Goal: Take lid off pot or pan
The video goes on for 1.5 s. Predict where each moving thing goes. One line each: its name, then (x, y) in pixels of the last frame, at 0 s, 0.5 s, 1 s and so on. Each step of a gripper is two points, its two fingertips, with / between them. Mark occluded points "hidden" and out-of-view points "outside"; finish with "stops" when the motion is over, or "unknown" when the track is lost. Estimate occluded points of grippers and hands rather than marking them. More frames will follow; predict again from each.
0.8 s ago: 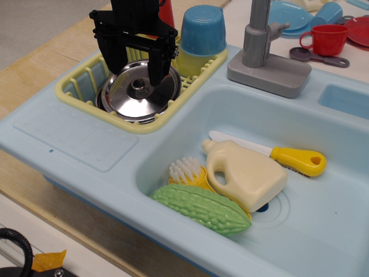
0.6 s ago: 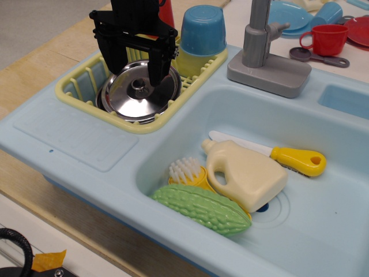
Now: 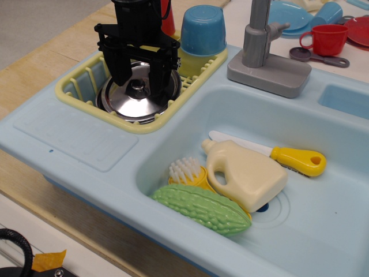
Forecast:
silver metal pot lid: (141, 91) (139, 87) (130, 69) (103, 80)
black robot gripper: (122, 84)/(157, 95) (128, 84)/(143, 88) (120, 66)/(137, 70) (92, 77)/(114, 79)

